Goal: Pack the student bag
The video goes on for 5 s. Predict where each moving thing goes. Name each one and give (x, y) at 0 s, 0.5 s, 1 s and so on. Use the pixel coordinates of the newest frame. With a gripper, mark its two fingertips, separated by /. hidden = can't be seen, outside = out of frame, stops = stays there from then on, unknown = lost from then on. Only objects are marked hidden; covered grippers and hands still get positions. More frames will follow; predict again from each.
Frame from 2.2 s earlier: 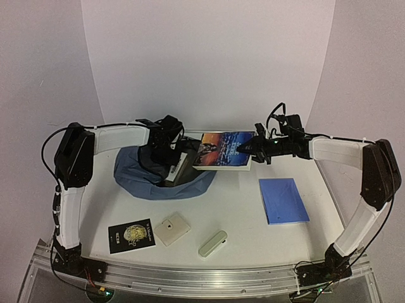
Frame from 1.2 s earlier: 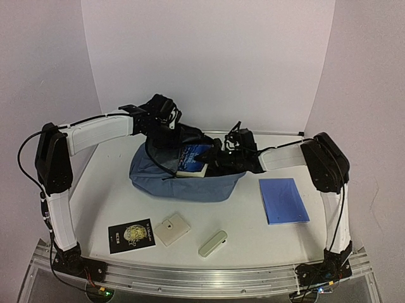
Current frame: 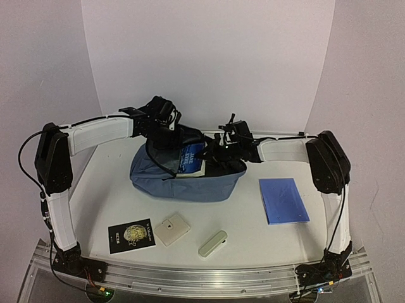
blue backpack: (186, 167) (186, 167) (186, 167) (186, 167) (186, 169) (186, 170) (186, 170) (187, 170) (190, 172) (192, 174) (192, 175)
Jane Eyre book: (181, 159) (182, 163) (181, 163) (181, 164) (183, 165) (184, 166) (184, 166) (184, 167) (188, 169) (190, 171) (192, 172)
grey and white book: hidden (182, 167) (182, 167) (182, 167) (182, 168) (183, 169) (183, 170) (183, 171) (187, 173) (189, 175) hidden
blue folder: (283, 201) (283, 201) (283, 201) (283, 201) (283, 201) (282, 201) (279, 202) (275, 203) stops
robot's left gripper: (182, 147)/(182, 147) (182, 146)/(182, 146) (182, 146)/(182, 146) (181, 147)/(181, 147) (164, 157)/(180, 151) (170, 146)/(191, 142) (189, 156)/(211, 157) (228, 183)/(248, 188) (235, 198)/(251, 205) (238, 197)/(257, 208) (229, 198)/(253, 207)
robot's right gripper: (196, 157)/(199, 160) (198, 153)/(210, 165) (197, 157)/(205, 164) (185, 154)/(193, 162) (240, 132)/(250, 141) (283, 167)/(296, 170) (290, 195)/(302, 196) (283, 194)/(292, 199) (282, 194)/(290, 200) (286, 200)/(295, 204) (287, 202)/(296, 205)

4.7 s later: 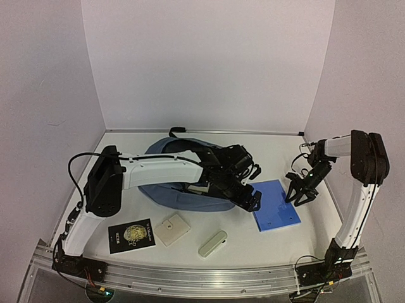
blue folder: (273, 205) (273, 205) (273, 205) (271, 205) (271, 204) (273, 185) (275, 152) (266, 123) (256, 118) (251, 108) (244, 113)
robot's left gripper: (239, 200)/(259, 210) (220, 189)/(245, 199) (254, 204)/(279, 212) (250, 210)/(273, 211) (250, 213)/(272, 212) (249, 211)/(271, 211) (228, 148)/(252, 150) (200, 144)/(220, 139) (200, 130)/(214, 115) (213, 133)/(218, 114) (219, 126)/(220, 121)
robot's right gripper: (287, 201)/(295, 205) (287, 202)/(296, 205) (287, 202)/(296, 205) (285, 202)/(293, 205) (282, 200)/(285, 203) (283, 188)/(283, 188) (287, 149)/(287, 149) (279, 127)/(279, 127) (270, 118)/(270, 118) (262, 113)/(262, 113) (255, 120)/(255, 120)

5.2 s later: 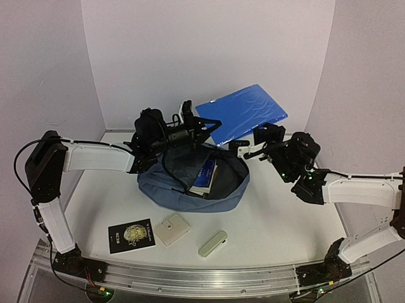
blue folder: (241, 114) (216, 116) (202, 119) (203, 136) (212, 139) (214, 141) (216, 140) (227, 145) (244, 155) (244, 165) (242, 167)
robot's left gripper: (220, 123)/(220, 123) (200, 119)/(200, 119) (182, 121)/(182, 121) (184, 138)/(184, 138) (188, 136)/(188, 136) (192, 138)/(192, 138) (191, 138)/(191, 138) (190, 143)/(196, 139) (190, 149)/(202, 149) (198, 169)/(210, 173) (194, 171)/(197, 173)
robot's right gripper: (254, 124)/(255, 120) (259, 163)/(261, 141) (256, 142)/(269, 116) (252, 144)/(257, 143) (251, 148)/(251, 150) (248, 153)/(249, 157) (249, 146)/(249, 150) (251, 146)/(251, 147) (266, 157)/(267, 159) (266, 164)/(266, 166) (265, 166)/(266, 168)

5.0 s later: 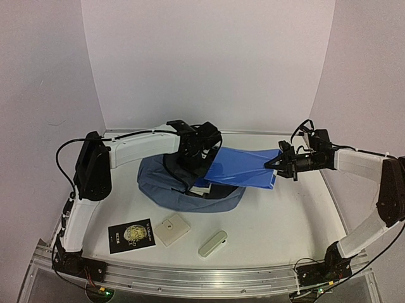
blue folder: (242, 167) (238, 170) (222, 175) (214, 173) (205, 170) (198, 168) (193, 169) stops
robot's left gripper: (194, 171)/(197, 173) (194, 168)/(194, 168) (192, 161)/(192, 161) (194, 162)/(194, 162) (193, 161)/(193, 161) (193, 161)/(193, 161) (193, 161)/(193, 161) (194, 162)/(194, 162) (185, 161)/(194, 163) (142, 175)/(165, 182) (133, 216)/(155, 232)
robot's right gripper: (265, 166)/(266, 168) (260, 169)/(261, 171) (246, 174)/(247, 176) (221, 166)/(222, 168) (220, 158)/(226, 171) (224, 167)/(229, 171) (214, 165)/(226, 174) (220, 170)/(227, 174) (207, 167)/(217, 173) (218, 151)/(231, 159) (220, 159)/(233, 166)

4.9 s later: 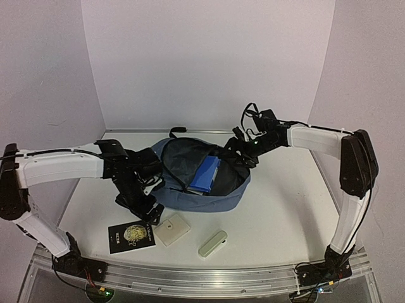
black book with gold moon: (132, 236) (130, 235) (128, 234) (126, 232) (126, 232) (126, 233) (124, 233) (123, 231) (142, 222) (168, 194) (182, 180)
robot's left gripper: (135, 210)/(157, 224) (136, 227)/(155, 246) (135, 223)/(152, 242) (139, 212)/(156, 229) (135, 213)/(152, 231) (136, 220)/(152, 238) (135, 226)/(146, 239) (136, 230)/(139, 233) (154, 216)/(155, 217) (185, 180)/(187, 182) (197, 167)/(199, 169)
robot's right gripper: (219, 157)/(233, 165) (224, 156)/(237, 164) (226, 155)/(239, 164) (226, 155)/(239, 164) (226, 156)/(239, 164) (226, 155)/(239, 164) (227, 154)/(240, 163) (227, 154)/(240, 162) (228, 151)/(240, 159) (227, 148)/(237, 157) (221, 147)/(230, 160)

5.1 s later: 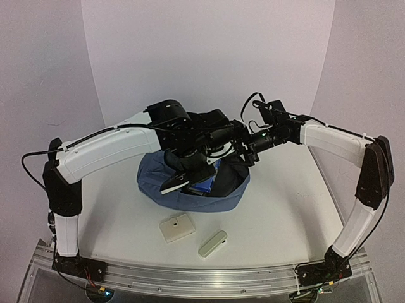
black book with gold moon: (184, 179) (184, 178) (188, 177) (202, 160) (215, 165) (225, 172) (224, 173) (217, 170) (206, 169) stops
robot's left gripper: (200, 170)/(201, 173) (202, 171)/(203, 173) (199, 167)/(211, 197) (163, 127)/(188, 146) (158, 128)/(185, 141) (151, 133)/(177, 143) (155, 140)/(179, 145) (177, 151)/(182, 152) (200, 150)/(202, 150) (172, 159)/(191, 161) (153, 182)/(173, 178)
robot's right gripper: (218, 150)/(226, 162) (209, 161)/(213, 168) (210, 163)/(210, 163) (230, 147)/(230, 147) (235, 155)/(235, 155) (246, 166)/(246, 166) (243, 165)/(243, 165) (234, 163)/(234, 163) (222, 162)/(223, 163) (242, 149)/(253, 154) (238, 159)/(249, 164)

